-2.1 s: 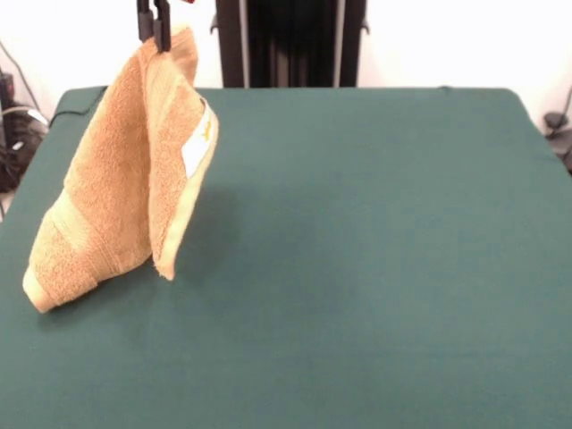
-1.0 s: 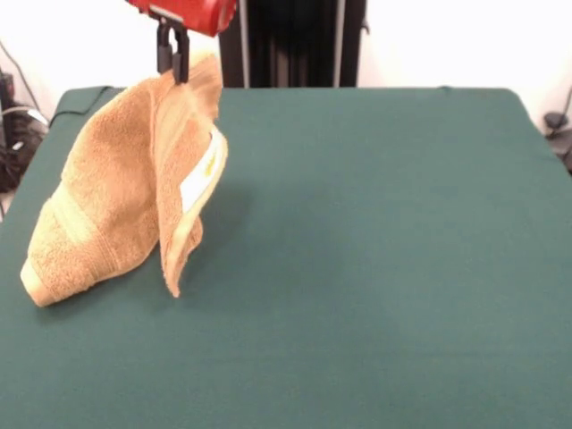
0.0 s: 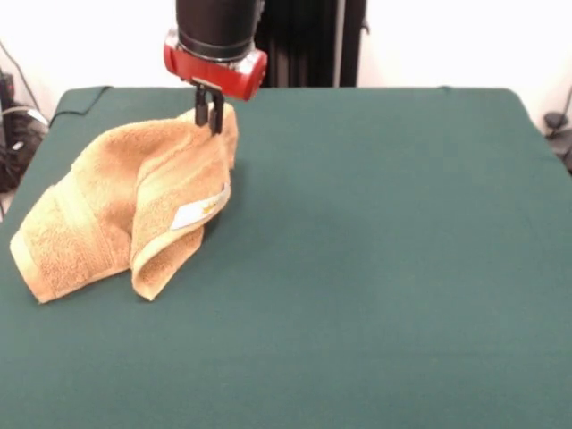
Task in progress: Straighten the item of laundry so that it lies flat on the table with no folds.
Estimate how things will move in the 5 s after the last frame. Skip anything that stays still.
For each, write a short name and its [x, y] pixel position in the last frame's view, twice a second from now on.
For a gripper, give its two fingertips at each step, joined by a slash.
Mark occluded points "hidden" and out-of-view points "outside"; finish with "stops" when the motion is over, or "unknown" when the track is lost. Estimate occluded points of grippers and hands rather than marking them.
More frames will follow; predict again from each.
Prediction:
gripper: [219, 136]/[219, 136] [227, 138]/[225, 138] [248, 144]/[219, 133] [247, 143]/[218, 132] [226, 109]/[195, 96] [199, 75]/[164, 60] [170, 100]/[131, 84] [153, 148]/[115, 132] [163, 191]/[128, 176] [176, 217]/[143, 203] [178, 226]/[145, 211]

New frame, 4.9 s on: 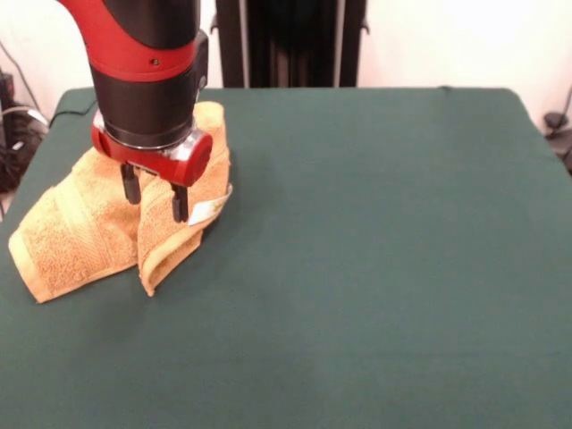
gripper: [178, 220]/[145, 206] [178, 226]/[145, 212] [176, 230]/[142, 216] [184, 232]/[151, 218] [195, 217]/[163, 205] [194, 204]/[162, 191] [193, 210]/[161, 198] [206, 221]/[174, 209] [205, 218]/[174, 207] [179, 216]/[150, 204] [169, 225]/[139, 213]

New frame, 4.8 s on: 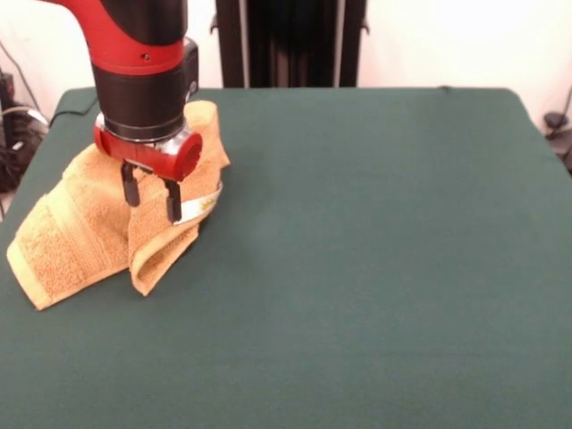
orange towel: [121, 204] [121, 204] [121, 204] [121, 204] [121, 204] [129, 207] [143, 213] [152, 216] [158, 209] [164, 207] [170, 209]
gripper: [172, 221]/[142, 210] [170, 228]/[141, 216] [168, 227]/[147, 219] [159, 224]/[159, 224] [160, 223]/[160, 223] [176, 223]/[176, 223] [203, 225]/[203, 225] [223, 223]/[223, 223] [239, 194]/[239, 194] [250, 142]/[250, 142] [259, 138]/[259, 138]

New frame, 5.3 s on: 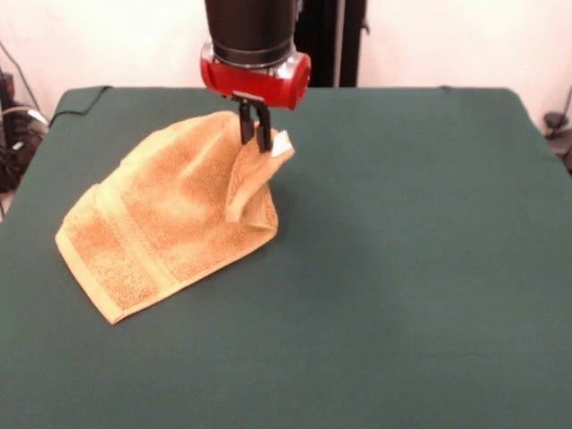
orange towel: [173, 210] [177, 213] [183, 213] [189, 214] [198, 214] [210, 214] [218, 213] [220, 214] [224, 213] [229, 212] [239, 212]
gripper: [261, 150]/[261, 150] [274, 175]/[274, 175] [290, 181]/[290, 181] [298, 181]/[298, 181] [311, 179]/[311, 179] [329, 184]/[329, 184] [338, 191]/[338, 191] [340, 199]/[340, 199] [344, 209]/[344, 209] [348, 212]/[348, 212] [355, 212]/[355, 212]

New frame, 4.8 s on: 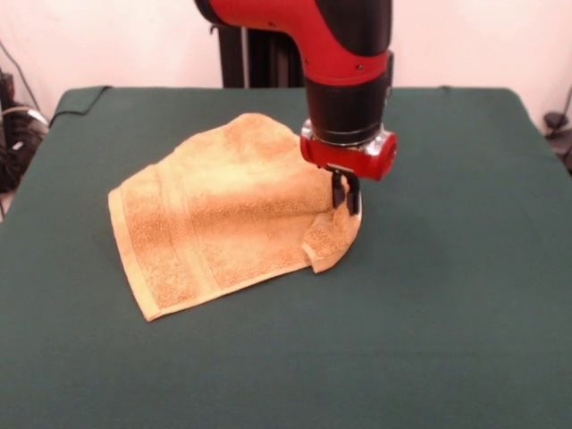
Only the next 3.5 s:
orange towel: [232, 212] [248, 211] [273, 210] stops
gripper: [352, 213]/[352, 213] [373, 199]/[373, 199] [396, 186]/[396, 186] [394, 193]/[394, 193] [394, 197]/[394, 197] [396, 199]/[392, 198] [410, 203]/[380, 194] [398, 194]/[367, 185]

